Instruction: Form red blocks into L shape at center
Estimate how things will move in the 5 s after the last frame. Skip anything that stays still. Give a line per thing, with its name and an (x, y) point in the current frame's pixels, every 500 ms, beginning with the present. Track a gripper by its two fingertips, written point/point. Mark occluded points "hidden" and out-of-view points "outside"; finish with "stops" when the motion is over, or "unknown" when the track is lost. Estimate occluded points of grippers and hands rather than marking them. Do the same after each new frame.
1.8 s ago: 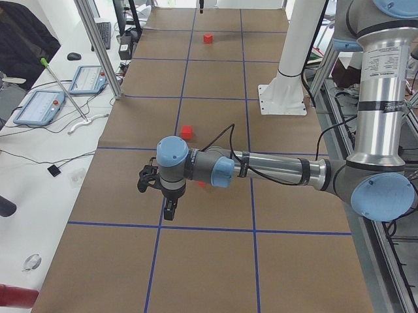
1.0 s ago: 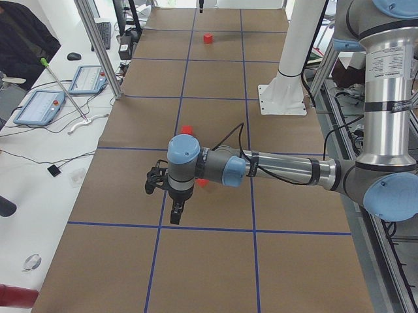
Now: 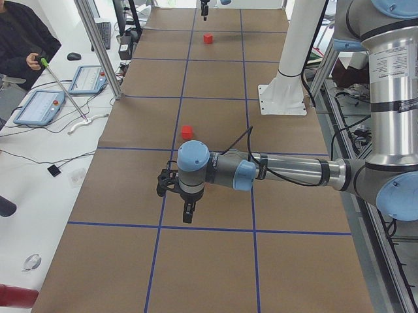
red block: (208, 38) (208, 38) (208, 38) (208, 38) (207, 39) (207, 47) (206, 61) (206, 76) (207, 86) (209, 90) (211, 94)
robot's right gripper: (205, 21)/(203, 16) (211, 28)/(207, 22) (214, 34)/(208, 29) (213, 37)/(207, 33) (209, 41)/(204, 36) (206, 41)/(203, 38) (203, 53)/(202, 51) (201, 75)/(202, 71) (202, 91)/(205, 87) (205, 94)/(207, 90) (207, 96)/(209, 92)

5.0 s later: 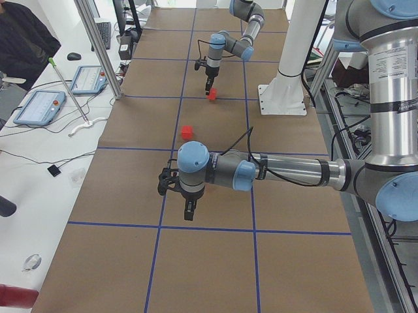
red block: (187, 132) hidden hidden hidden hidden (187, 132) (186, 132) (185, 123) (184, 112) (184, 100) (188, 97)
robot's left gripper: (190, 216)/(195, 193) (190, 215)/(194, 193) (186, 196)/(188, 175) (184, 155)/(186, 137) (191, 141)/(194, 126) (189, 134)/(192, 121) (188, 136)/(191, 124) (188, 135)/(190, 126) (185, 126)/(187, 119) (186, 104)/(186, 98) (191, 96)/(192, 90)
robot's right gripper: (207, 96)/(209, 92) (207, 97)/(210, 91) (208, 90)/(210, 83) (201, 68)/(205, 63) (199, 58)/(202, 53) (198, 56)/(201, 50) (198, 56)/(201, 50) (198, 56)/(201, 51) (198, 56)/(201, 50) (194, 48)/(197, 42) (194, 40)/(196, 35)

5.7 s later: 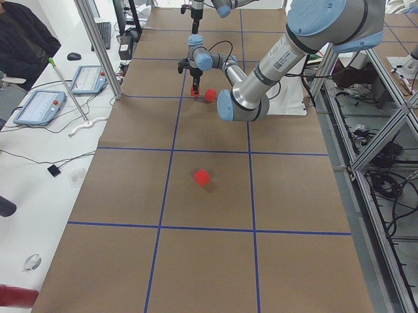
red block: (195, 91) (196, 92) (197, 93) (199, 94) (200, 95) (202, 96) (204, 96) stops
robot's left gripper: (196, 94)/(198, 89) (198, 94)/(199, 89) (199, 95)/(200, 90) (201, 97)/(202, 92) (202, 97)/(203, 92) (203, 99)/(204, 94) (205, 100)/(206, 94) (207, 100)/(207, 94) stops

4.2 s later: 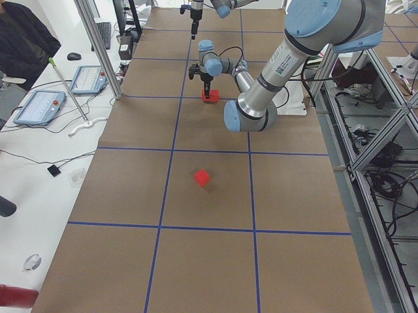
robot's left gripper: (208, 99)/(208, 93) (208, 99)/(209, 93) (209, 99)/(209, 93) (209, 99)/(209, 94) (209, 99)/(209, 94) (209, 99)/(210, 94) (210, 99)/(210, 94) (210, 99)/(211, 91) (207, 93)/(208, 84) (208, 107)/(209, 96) (202, 137)/(207, 124)

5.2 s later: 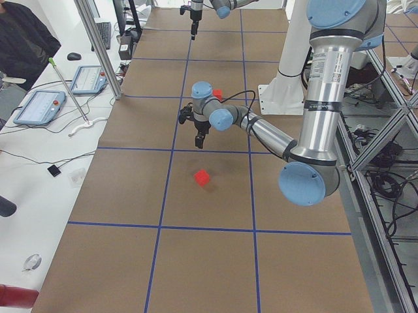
red block: (202, 177) (202, 177) (202, 177) (202, 177) (202, 177) (202, 177) (202, 177) (202, 177) (202, 165) (201, 147) (201, 129)
robot's left gripper: (200, 148)/(206, 135) (199, 165)/(209, 152) (199, 172)/(211, 160) (197, 174)/(210, 162) (196, 178)/(209, 167) (195, 179)/(208, 168) (194, 181)/(206, 170) (193, 182)/(205, 172) (194, 180)/(202, 173) (187, 163)/(193, 156) (195, 138)/(194, 130)

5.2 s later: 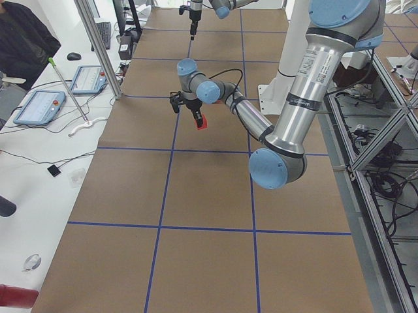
red block: (201, 122) (205, 109) (203, 102) (203, 101) (205, 101) stops
robot's left gripper: (199, 128)/(197, 121) (208, 112)/(201, 109) (208, 104)/(199, 103) (210, 102)/(201, 102) stops

